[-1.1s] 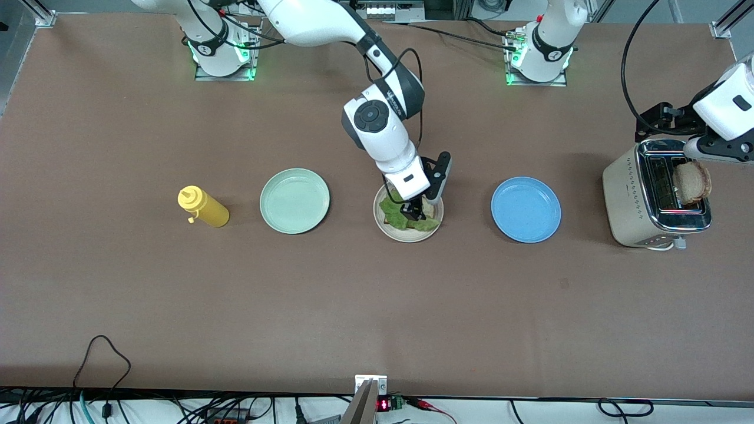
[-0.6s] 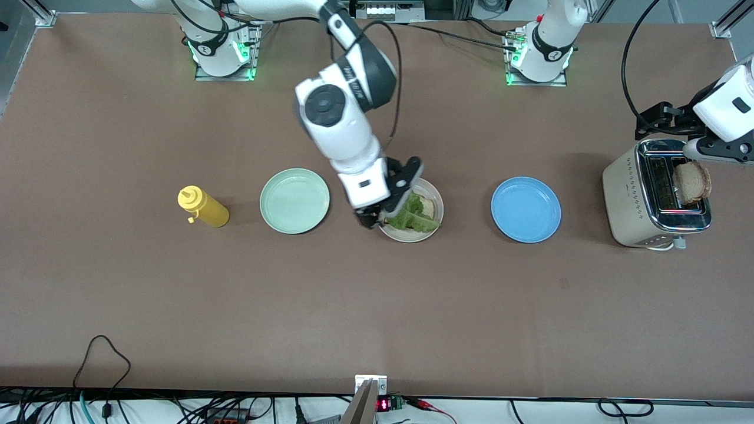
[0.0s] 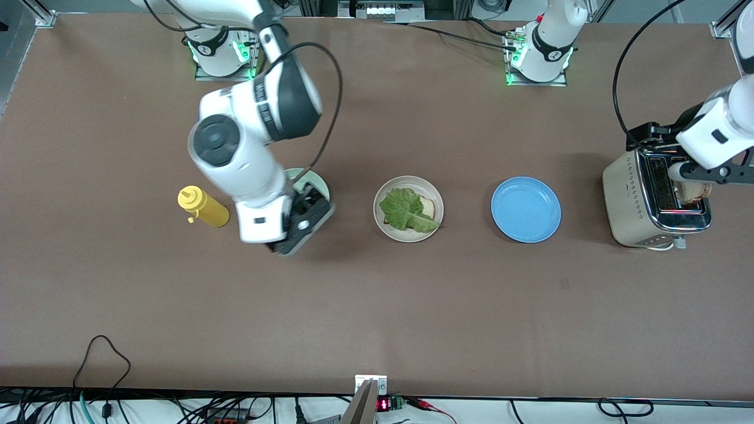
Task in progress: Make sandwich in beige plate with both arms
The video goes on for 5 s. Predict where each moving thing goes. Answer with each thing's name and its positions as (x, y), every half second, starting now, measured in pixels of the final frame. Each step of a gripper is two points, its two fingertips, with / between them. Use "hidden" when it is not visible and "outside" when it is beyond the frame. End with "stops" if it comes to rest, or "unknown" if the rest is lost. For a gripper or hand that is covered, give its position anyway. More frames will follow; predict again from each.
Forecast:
slice of toasted bread: (690, 184) (690, 184) (690, 184) (690, 184) (690, 184) (696, 173) (702, 162) (672, 158) (574, 167) (479, 181) (422, 205)
robot's left gripper: (629, 147)/(676, 150) (662, 159)/(710, 159) (698, 171)/(746, 176) (700, 178)/(736, 184) (687, 185)/(711, 190) (695, 183)/(699, 184) (712, 167)/(716, 168) (702, 155)/(708, 156) (587, 161)/(590, 164) (484, 181)/(486, 183) (426, 210)/(428, 211)
robot's right gripper: (287, 245)/(316, 216) (202, 252)/(238, 227) (153, 239)/(194, 225) (107, 208)/(152, 203) (94, 160)/(140, 164) (88, 144)/(134, 148) (73, 150)/(119, 154) stops

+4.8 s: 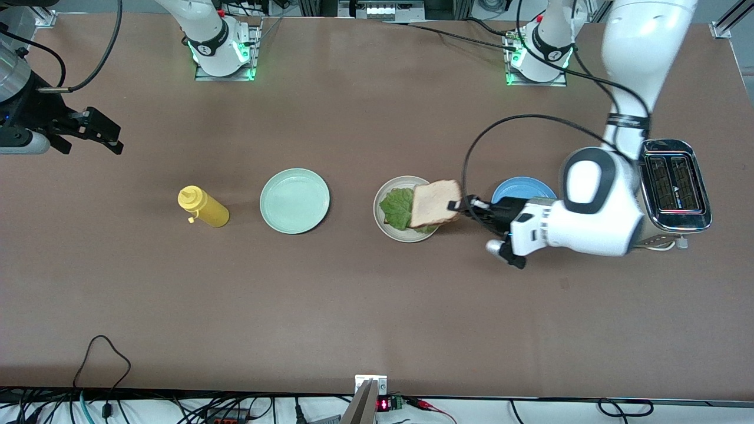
slice of toasted bread: (435, 204) (406, 206) stops
robot's left gripper: (450, 205)/(452, 206) (417, 208)/(419, 209) (415, 202)/(417, 203) (418, 201)/(427, 210) (437, 199)/(453, 218) (464, 190)/(488, 209) (515, 178)/(546, 199) (569, 168)/(606, 188) (621, 171)/(666, 179) (624, 141)/(670, 147) (622, 145)/(668, 150)

